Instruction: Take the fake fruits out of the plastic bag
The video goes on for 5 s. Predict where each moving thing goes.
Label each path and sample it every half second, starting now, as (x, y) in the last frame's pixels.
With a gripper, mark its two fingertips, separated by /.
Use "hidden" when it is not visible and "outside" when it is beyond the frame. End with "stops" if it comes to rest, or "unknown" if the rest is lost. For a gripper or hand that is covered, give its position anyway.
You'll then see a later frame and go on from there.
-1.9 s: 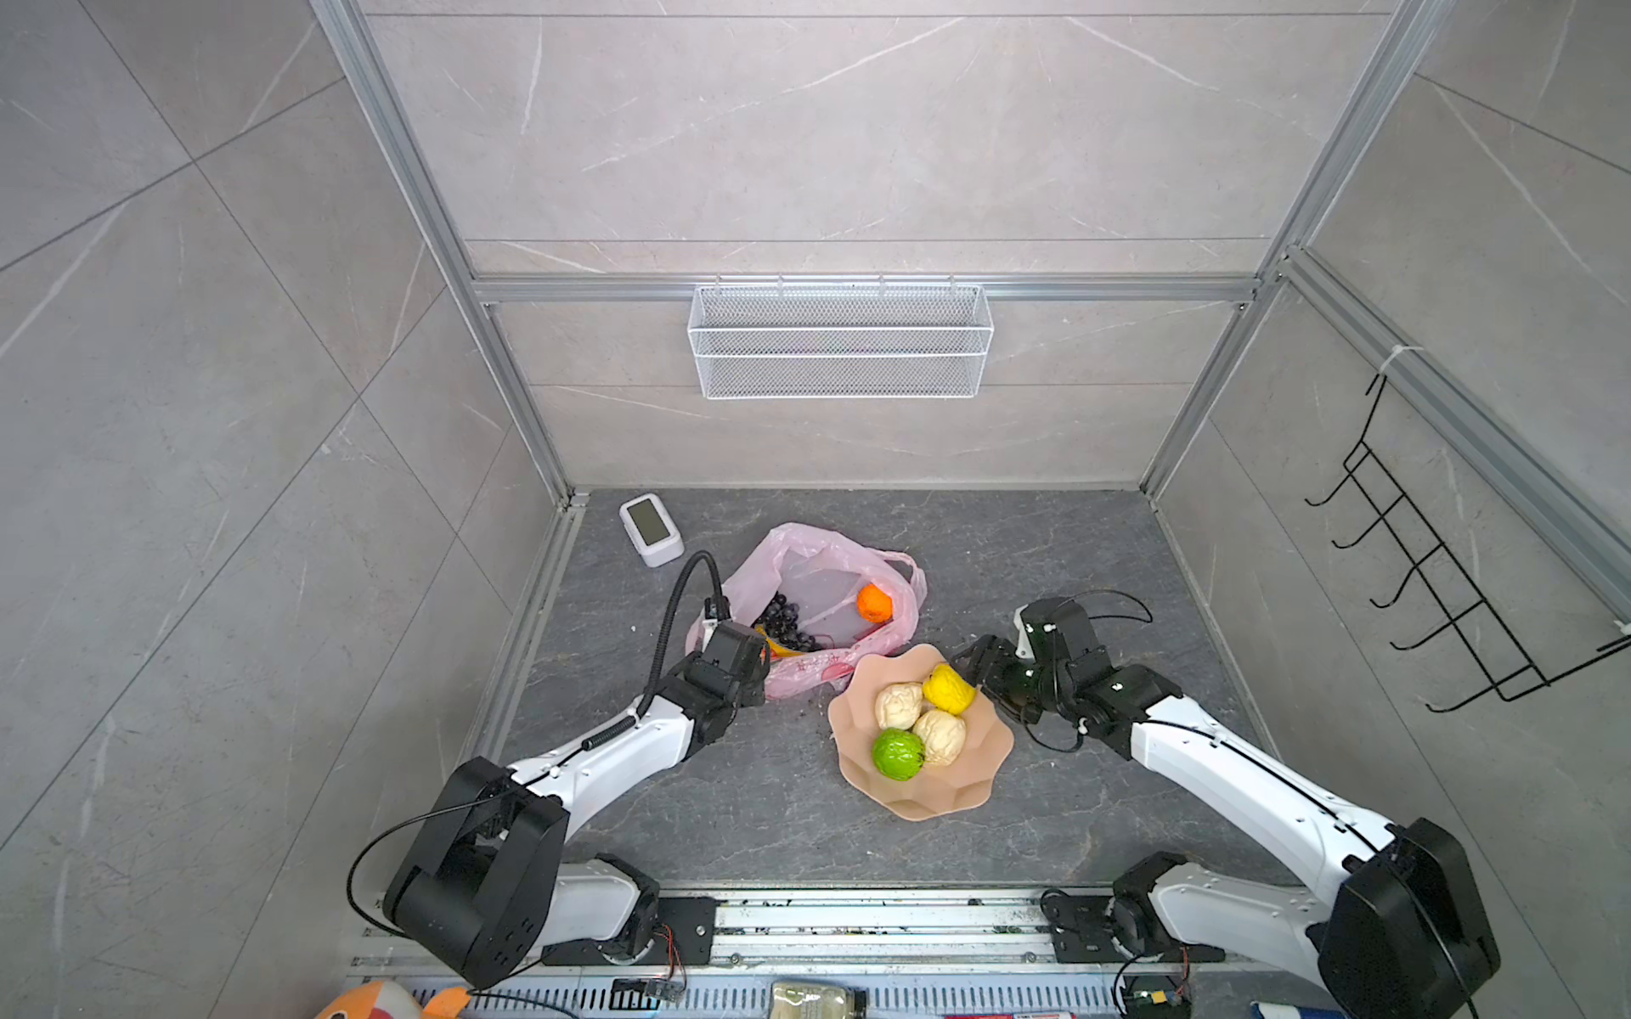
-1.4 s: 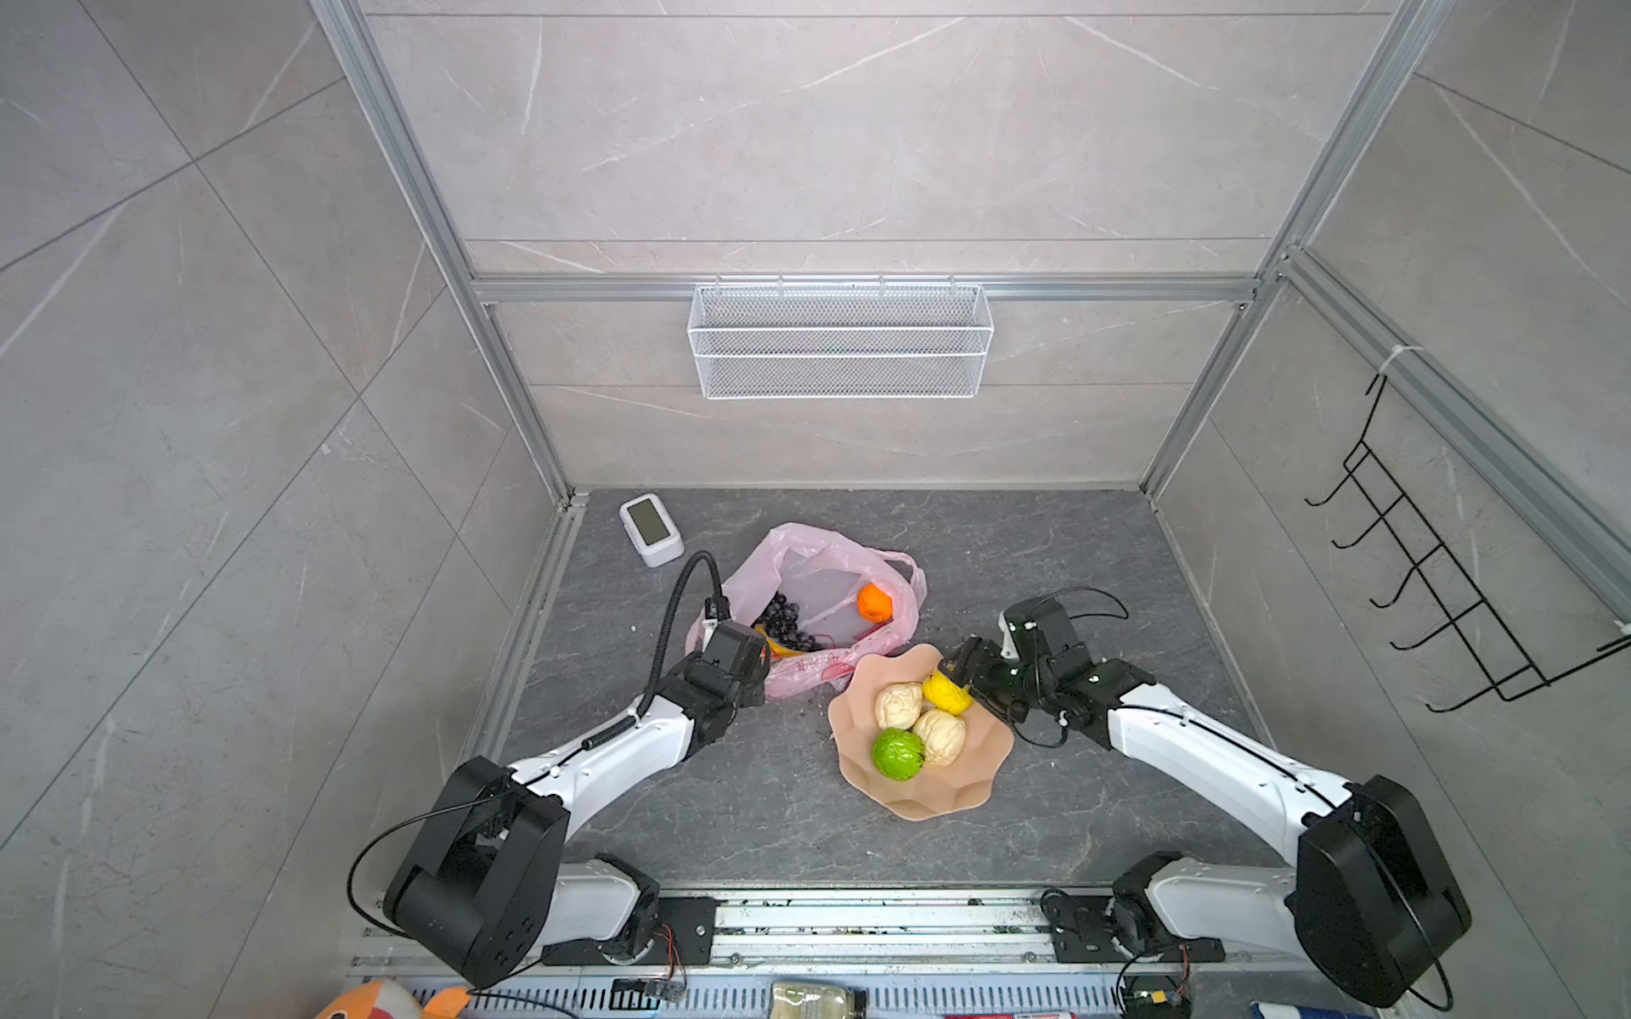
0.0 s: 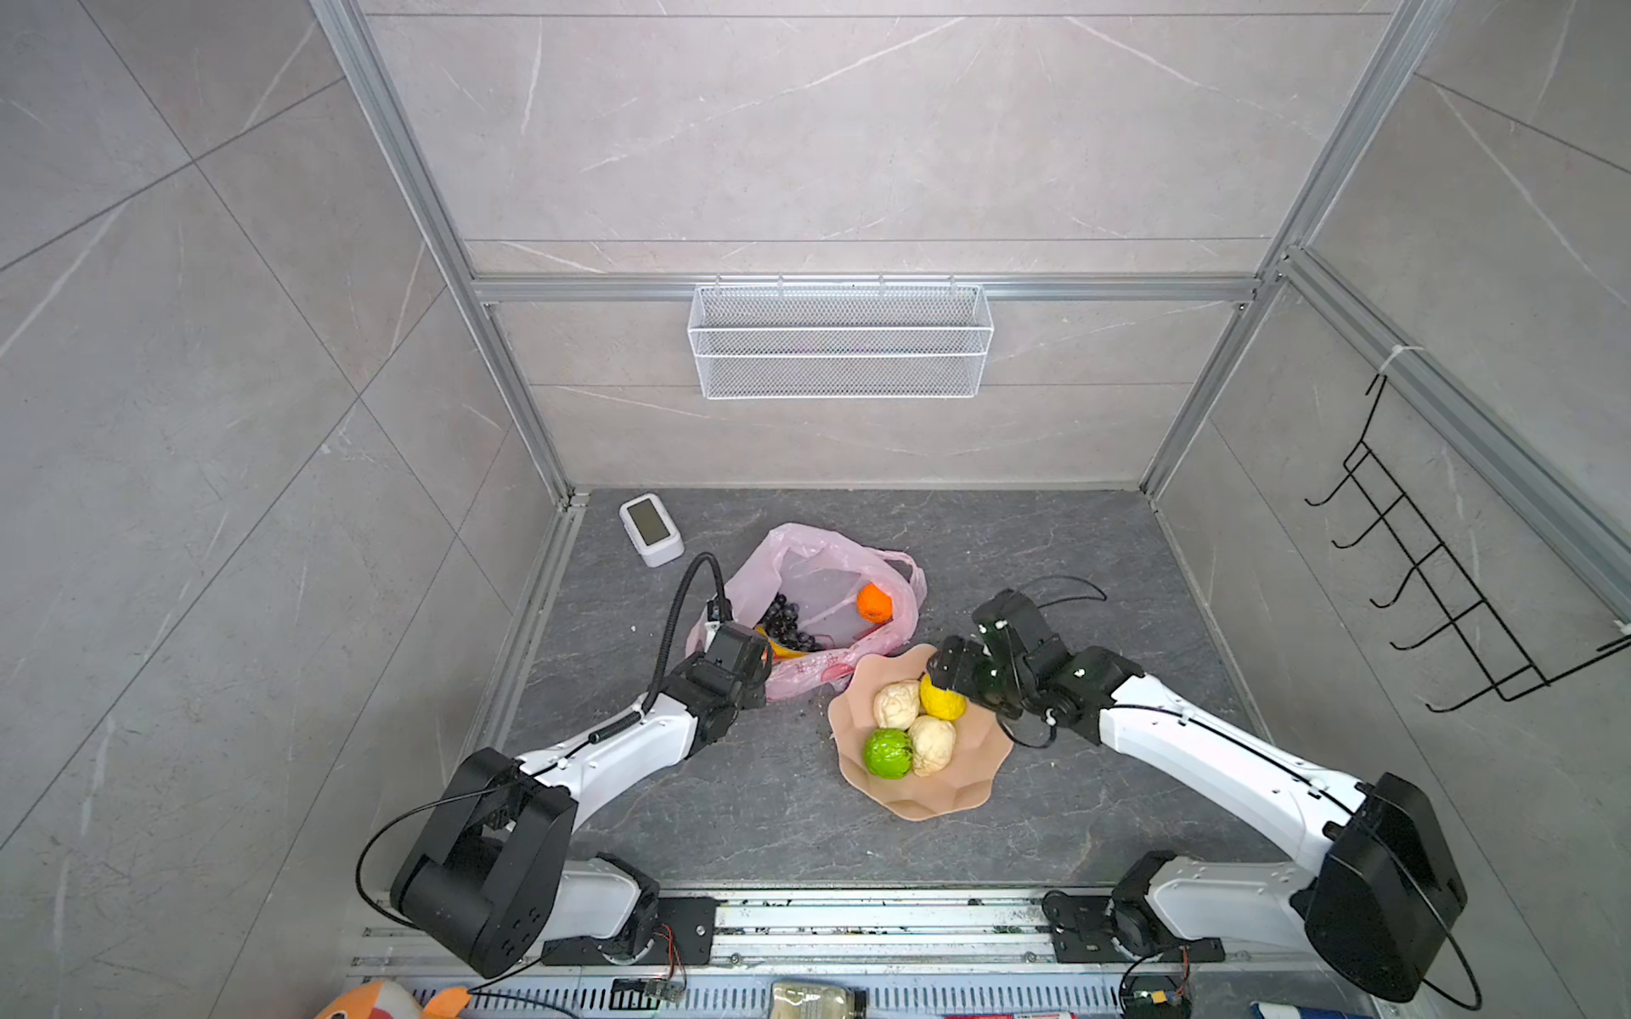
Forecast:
orange fruit: (874, 604) (874, 604) hidden (872, 606) (870, 606) (869, 606) (873, 604) (891, 605) (920, 633) (952, 687) (975, 728)
right gripper: (928, 667)/(953, 695) (851, 602)/(855, 634) (834, 603)/(852, 628) (831, 612)/(866, 629) (831, 610)/(867, 624) (837, 612)/(872, 623) (851, 611)/(881, 619) (873, 599)/(888, 617) (901, 615)/(907, 642) (929, 674)/(946, 689) (950, 735)/(986, 721)

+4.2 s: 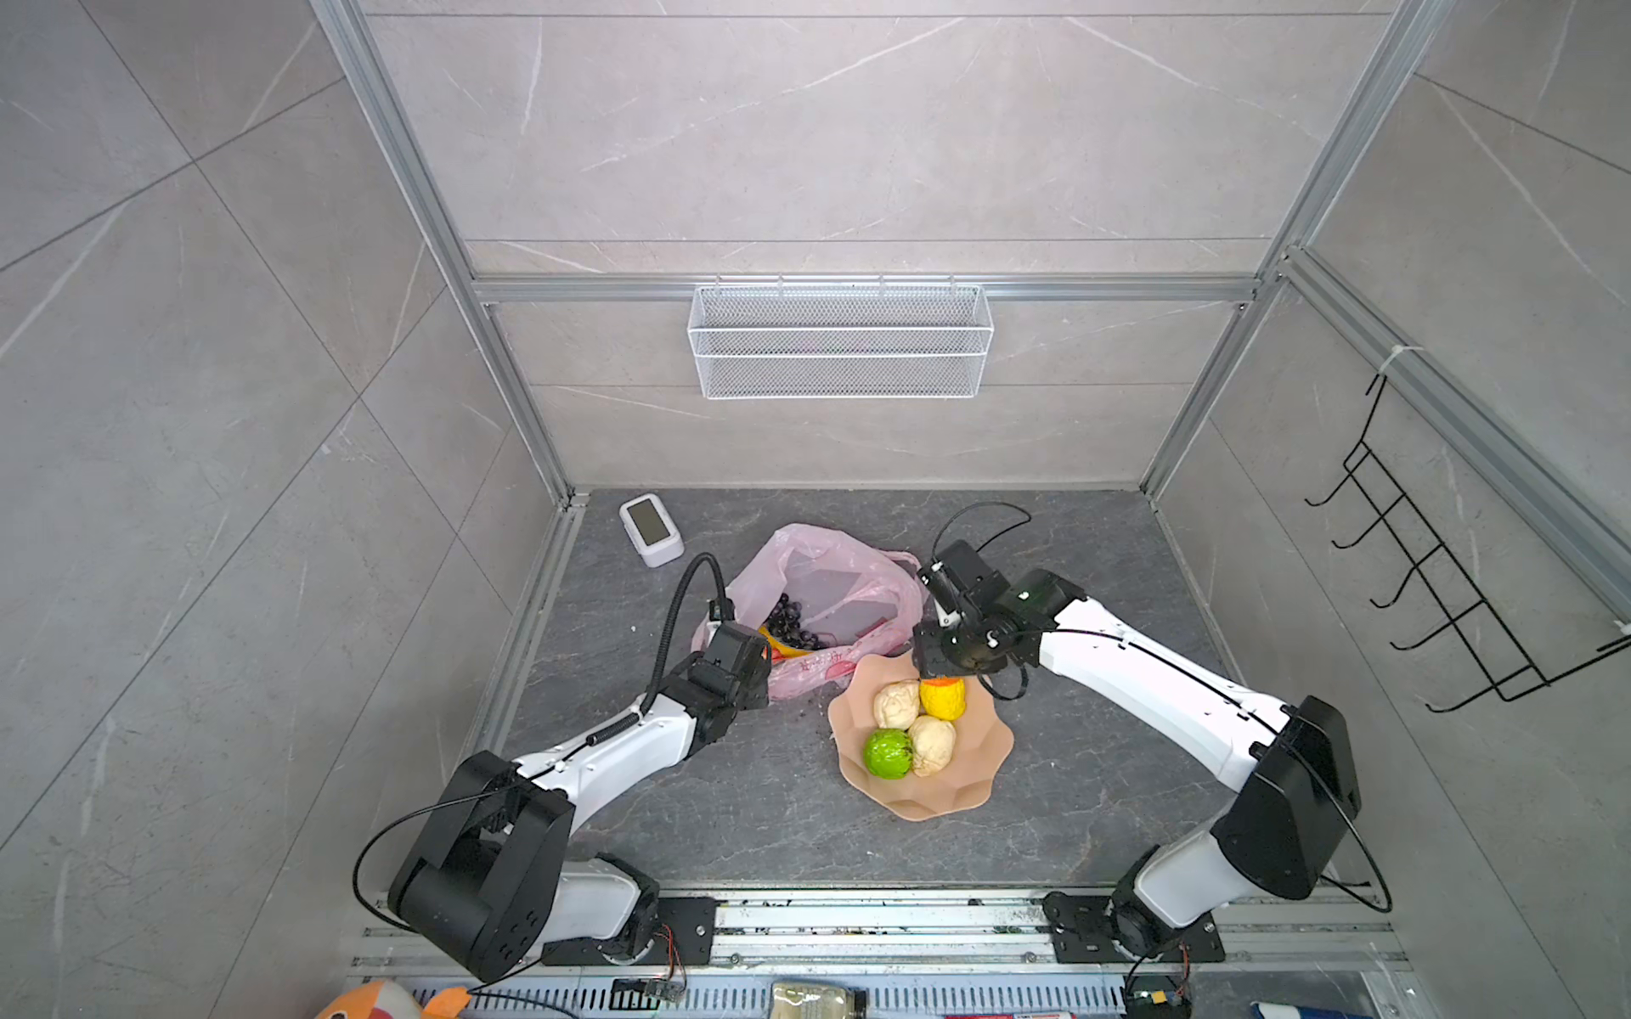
orange fruit: (940, 665) (963, 706) (984, 744) (986, 752) (984, 755) (980, 757) (975, 752) (970, 744) stops
right gripper: (917, 642)/(925, 673) (939, 703)/(965, 704) (958, 760)/(1002, 734) (959, 770)/(1003, 740) (951, 772)/(996, 736) (969, 768)/(1007, 742) (973, 762)/(1008, 739) (962, 752)/(1000, 729) (897, 690)/(921, 696) (831, 639)/(844, 671) (808, 634)/(820, 667)

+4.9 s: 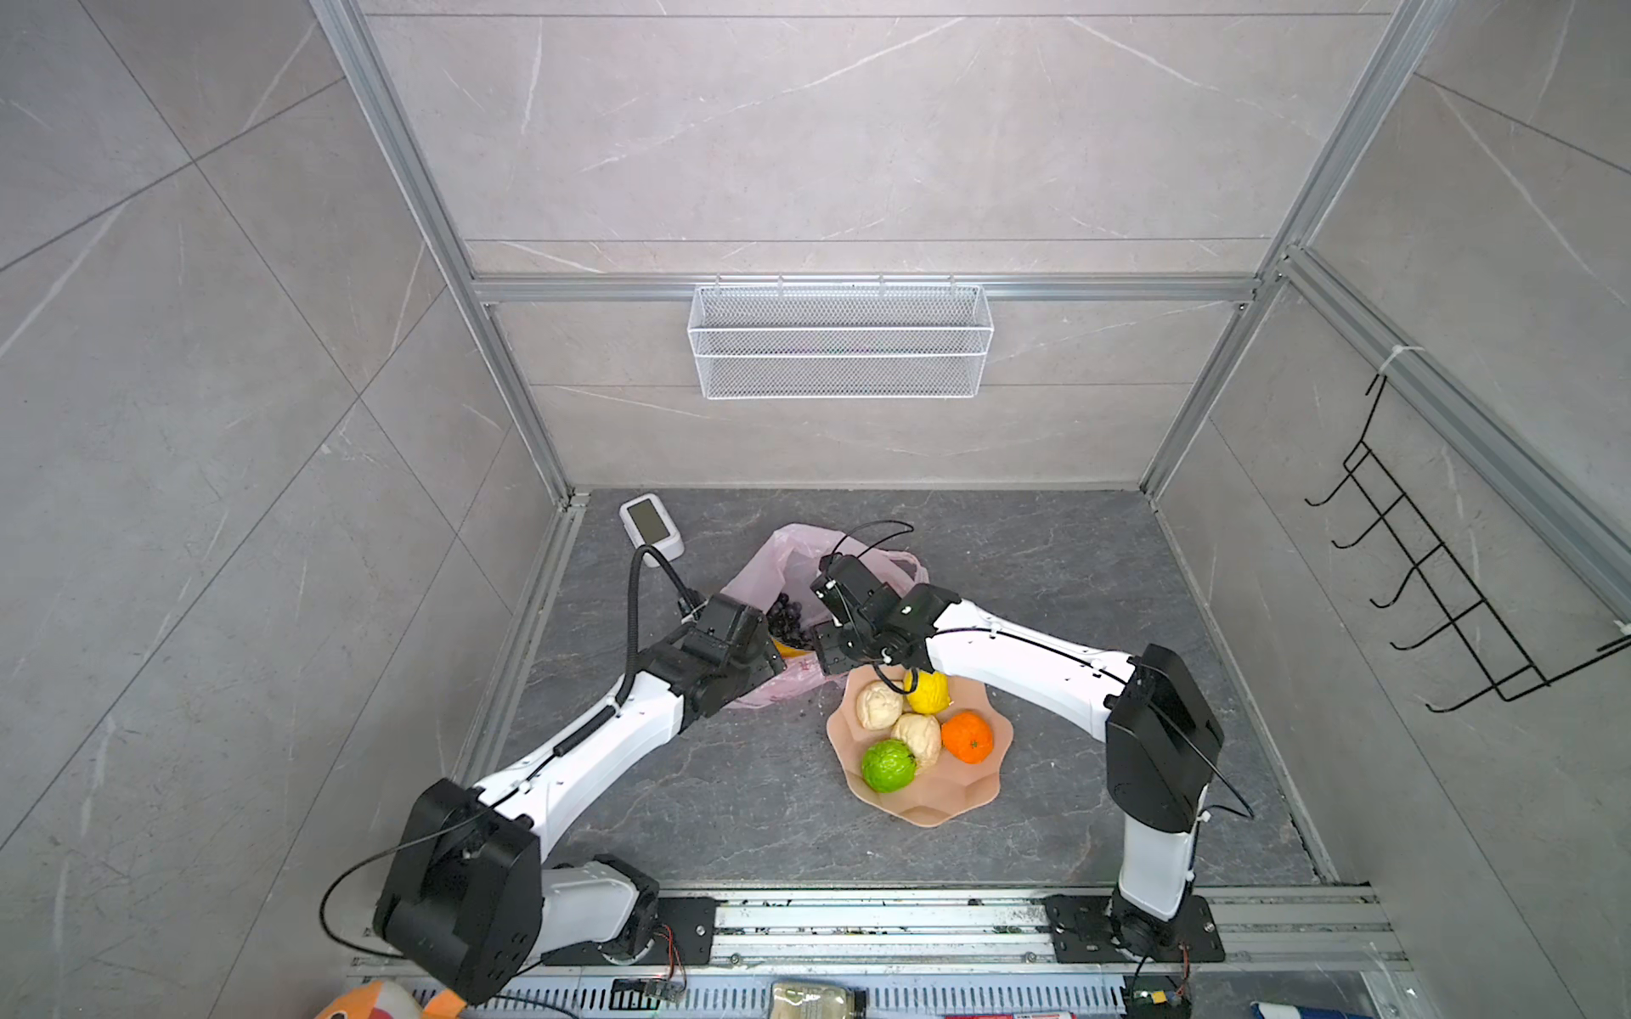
left gripper: (775, 657)/(780, 665) (764, 654)/(769, 662) (754, 651)/(759, 659) (742, 652)/(747, 660) (730, 656)/(735, 664) (719, 660)/(724, 667) stops
right gripper: (813, 637)/(826, 670) (794, 626)/(806, 659) (775, 616)/(785, 649) (755, 617)/(767, 649) (734, 627)/(751, 657) (714, 637)/(734, 665) (715, 629)/(735, 657) (747, 638)/(766, 666) (817, 672)/(834, 702) (888, 706)/(901, 737) (916, 744)/(929, 773)

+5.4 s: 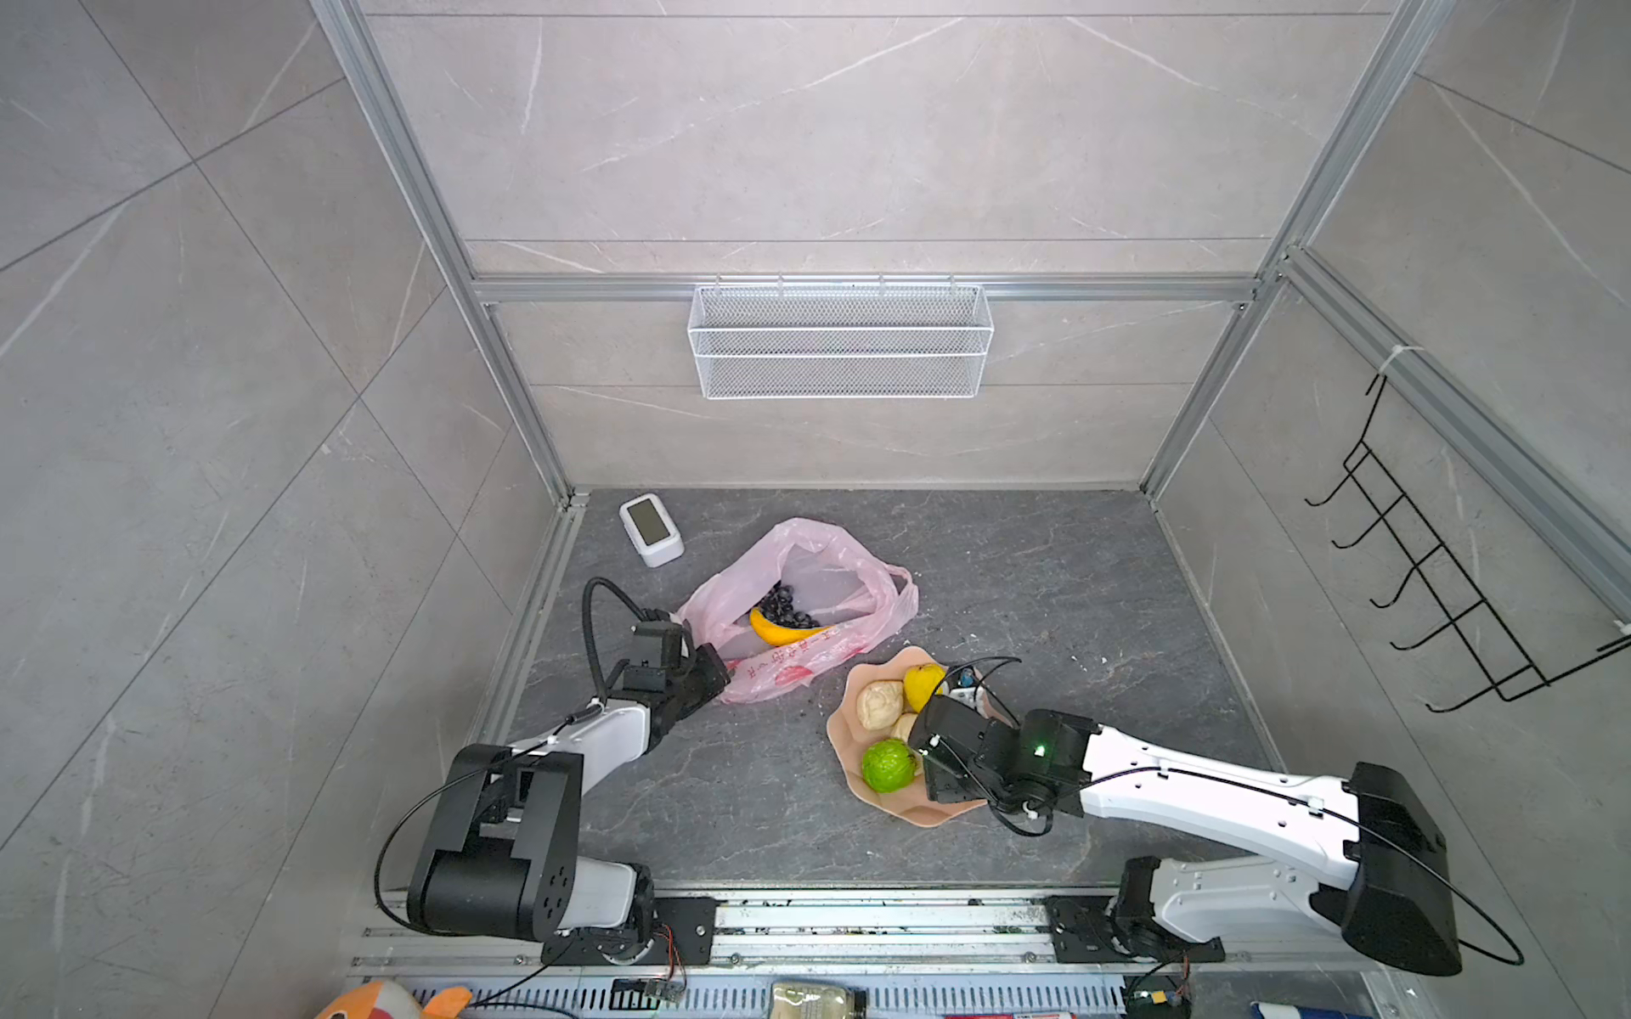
right gripper: (925, 772)/(935, 800) (923, 773)/(933, 801) (919, 774)/(929, 802) (917, 774)/(928, 802) (875, 714)/(886, 744) (797, 627)/(811, 658) (739, 606)/(760, 631) (755, 623)/(777, 646) stops

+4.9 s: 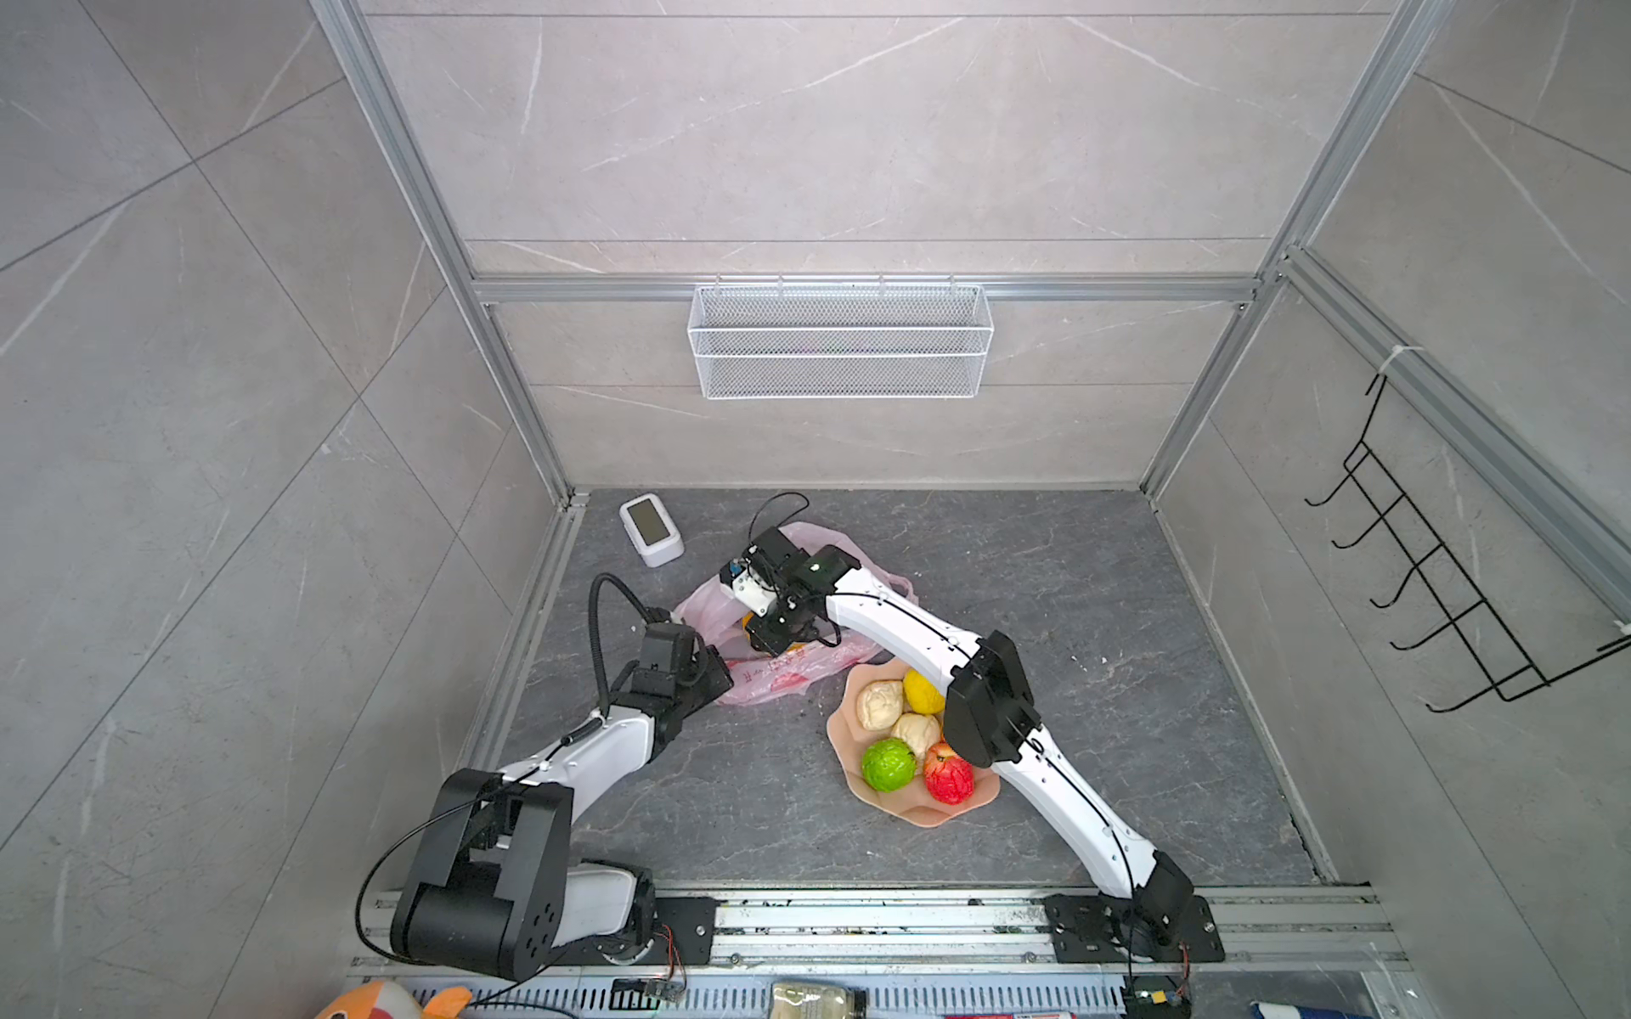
yellow banana: (780, 629) (778, 633) (784, 638) (781, 632) (780, 627) (818, 690) (866, 766) (882, 777) stops
right gripper: (754, 632)/(775, 652) (754, 628)/(777, 648) (764, 633)/(789, 655) (765, 629)/(791, 652) (765, 625)/(790, 650) (797, 685)/(823, 713) (838, 759)/(863, 790) (849, 774)/(874, 805) stops

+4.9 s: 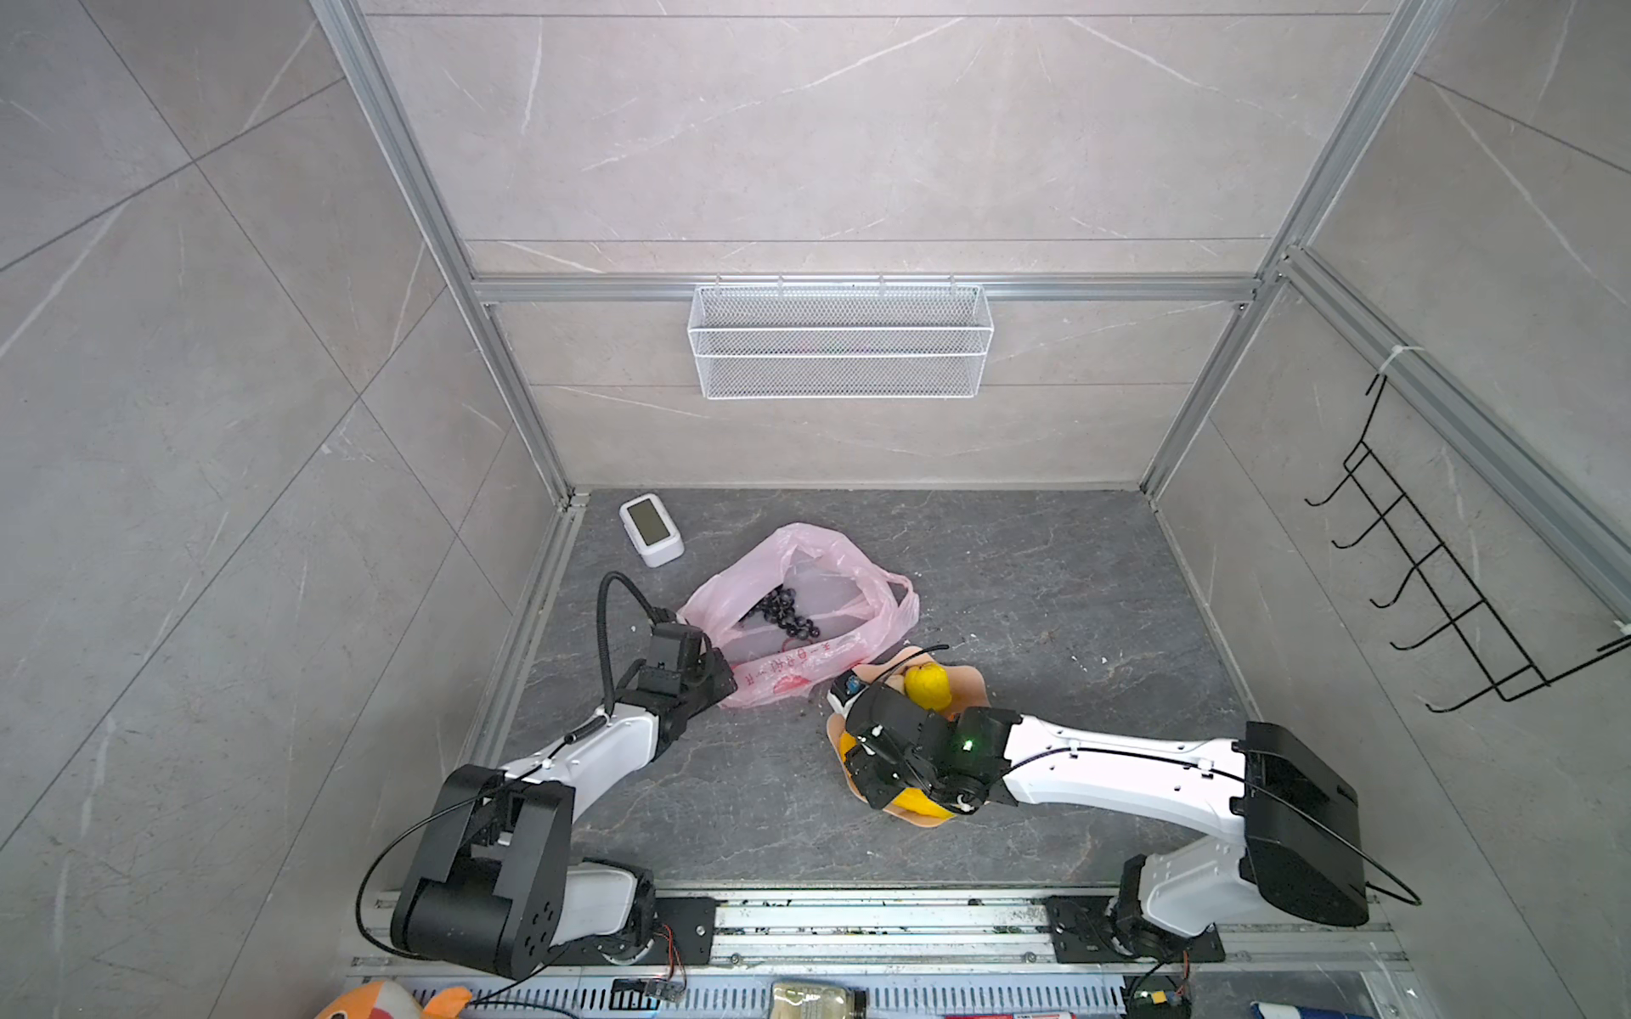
dark grape bunch: (785, 614) (785, 614) (782, 616) (777, 616) (777, 615) (777, 614) (777, 614) (774, 610) (760, 618) (742, 630) (741, 636)
left gripper: (724, 670)/(731, 678) (721, 670)/(729, 678) (726, 678)/(734, 685) (727, 631)/(734, 638) (735, 629)/(742, 635) (742, 627)/(750, 632) (739, 650)/(747, 655) (732, 628)/(739, 633) (724, 637)/(732, 644) (717, 667)/(725, 674) (712, 673)/(720, 680)
right gripper: (856, 774)/(882, 808) (859, 762)/(887, 792) (833, 645)/(849, 680) (798, 617)/(810, 650) (785, 611)/(798, 644) (772, 605)/(785, 638) (767, 604)/(782, 637) (754, 600)/(771, 631) (735, 609)/(752, 640) (715, 622)/(732, 649) (719, 632)/(739, 658)

